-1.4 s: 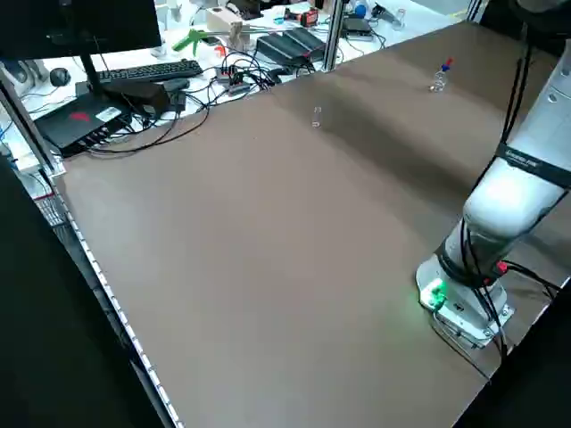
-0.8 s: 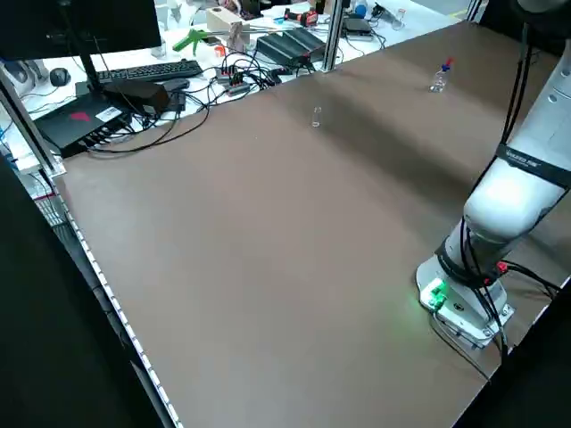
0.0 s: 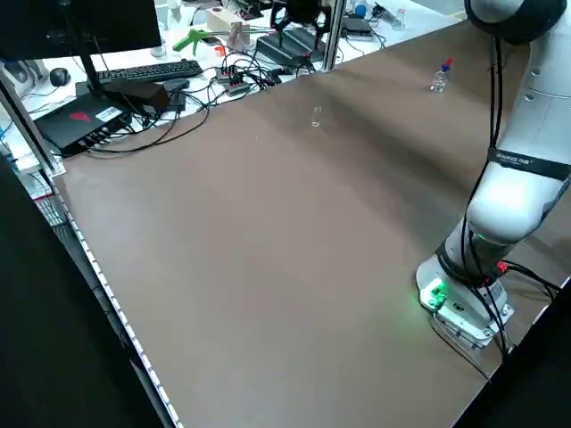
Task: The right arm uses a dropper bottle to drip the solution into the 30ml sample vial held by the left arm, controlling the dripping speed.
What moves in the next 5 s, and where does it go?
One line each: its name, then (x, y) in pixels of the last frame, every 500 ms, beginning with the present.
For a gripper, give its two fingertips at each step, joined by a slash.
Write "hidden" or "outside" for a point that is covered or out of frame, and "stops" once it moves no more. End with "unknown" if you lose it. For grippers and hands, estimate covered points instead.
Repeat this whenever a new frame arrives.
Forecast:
left gripper: (280, 47)/(316, 49) (274, 66)/(306, 72) (268, 85)/(296, 96) (266, 100)/(290, 115) (280, 103)/(301, 119) (294, 106)/(312, 123) (300, 107)/(318, 124) (307, 108)/(324, 125) (310, 109)/(325, 124) (311, 111)/(323, 123) (313, 113)/(321, 121)
right gripper: outside outside outside outside outside (449, 43)/(463, 49) (447, 49)/(460, 55) (445, 55)/(458, 61) (445, 58)/(456, 62) stops

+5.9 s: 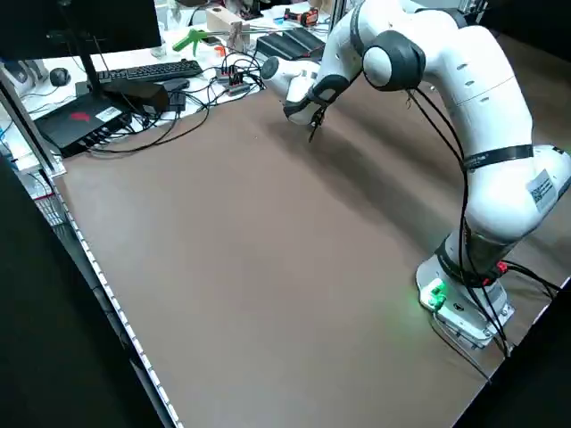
clear glass sample vial: (317, 117) (317, 117) (317, 117) (317, 113) (318, 108) (334, 89) (352, 78) (369, 72) (381, 69) (391, 68) (400, 67)
dropper with red bulb: hidden hidden hidden hidden hidden hidden hidden (456, 56) (452, 49) (447, 40) (443, 32)
left gripper: (313, 113)/(320, 120) (313, 113)/(320, 120) (313, 113)/(320, 120) (314, 109)/(321, 116) (314, 105)/(321, 112) (330, 86)/(337, 93) (348, 75)/(356, 82) (366, 70)/(374, 76) (377, 68)/(385, 74) (387, 67)/(394, 73) (396, 66)/(403, 72)
right gripper: (447, 60)/(452, 62) (447, 60)/(452, 62) (447, 60)/(452, 62) (448, 58)/(453, 60) (449, 56)/(454, 58) (453, 48)/(458, 51) (456, 44)/(461, 47) (459, 42)/(464, 45) (457, 36)/(462, 39) (453, 28)/(458, 31) (449, 22)/(454, 25)

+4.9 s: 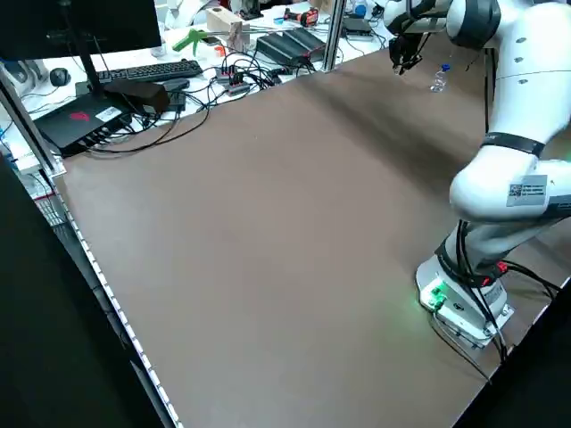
dropper with red bulb: (443, 32) (438, 35) (433, 38) (428, 40) (425, 41) (423, 42) stops
right gripper: (450, 21)/(455, 25) (445, 24)/(450, 28) (441, 27)/(445, 31) (437, 30)/(441, 33) (434, 31)/(439, 34) (432, 32)/(436, 36) stops

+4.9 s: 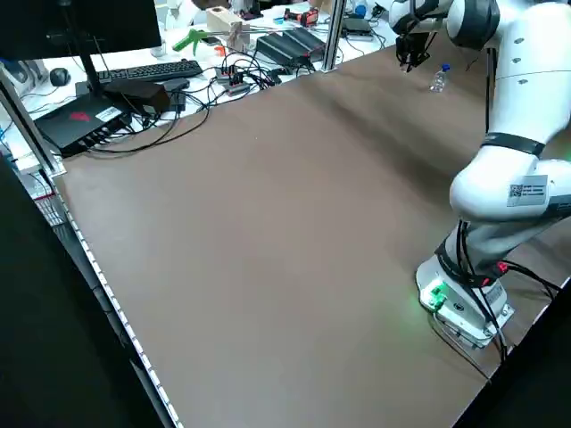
clear glass sample vial: (407, 65) (407, 65) (407, 65) (405, 65) (404, 65) (399, 65) (391, 67) (362, 84) (343, 97) (332, 106) (323, 113)
dropper with red bulb: (420, 44) (420, 44) (420, 44) (421, 43) (422, 41) (427, 36) (432, 32) hidden hidden hidden hidden
left gripper: (402, 64)/(410, 70) (402, 64)/(410, 70) (402, 64)/(410, 70) (401, 64)/(408, 70) (399, 64)/(406, 70) (394, 64)/(401, 70) (386, 66)/(393, 72) (358, 82)/(365, 90) (339, 95)/(346, 102) (328, 103)/(336, 110) (320, 110)/(328, 117)
right gripper: (429, 34)/(434, 37) (429, 34)/(434, 37) (429, 34)/(434, 37) (430, 33)/(434, 36) (431, 31)/(435, 35) (436, 26)/(440, 30) (441, 22)/(446, 25) (450, 23)/(455, 26) (455, 26)/(460, 28) (455, 31)/(461, 33) (455, 34)/(461, 37)

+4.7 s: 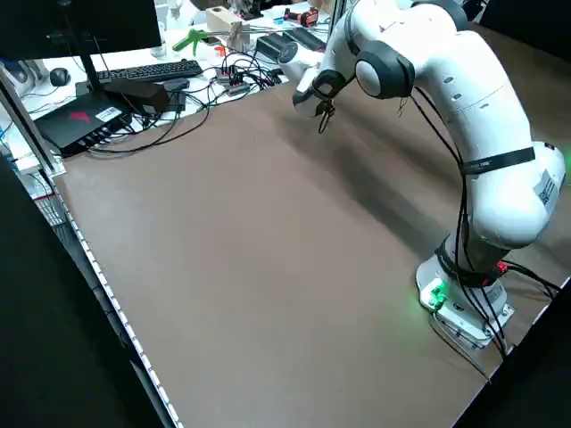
left gripper: (323, 107)/(331, 114) (317, 112)/(325, 120) (310, 112)/(322, 125) (303, 112)/(319, 130) (294, 111)/(315, 123) (291, 106)/(317, 109) (309, 86)/(339, 81) (317, 55)/(348, 54) (320, 40)/(349, 40) (317, 39)/(345, 38) (315, 34)/(343, 33)

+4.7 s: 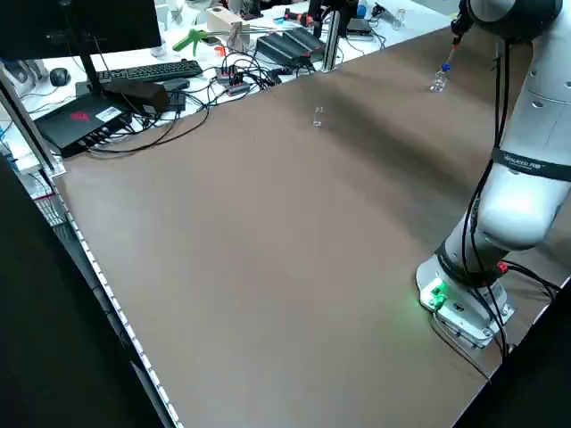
left gripper: (316, 38)/(344, 37) (315, 32)/(343, 31) (314, 26)/(342, 25) (317, 23)/(345, 21) (321, 22)/(350, 18) (323, 22)/(352, 17) (322, 23)/(350, 18) (321, 25)/(349, 19) stops

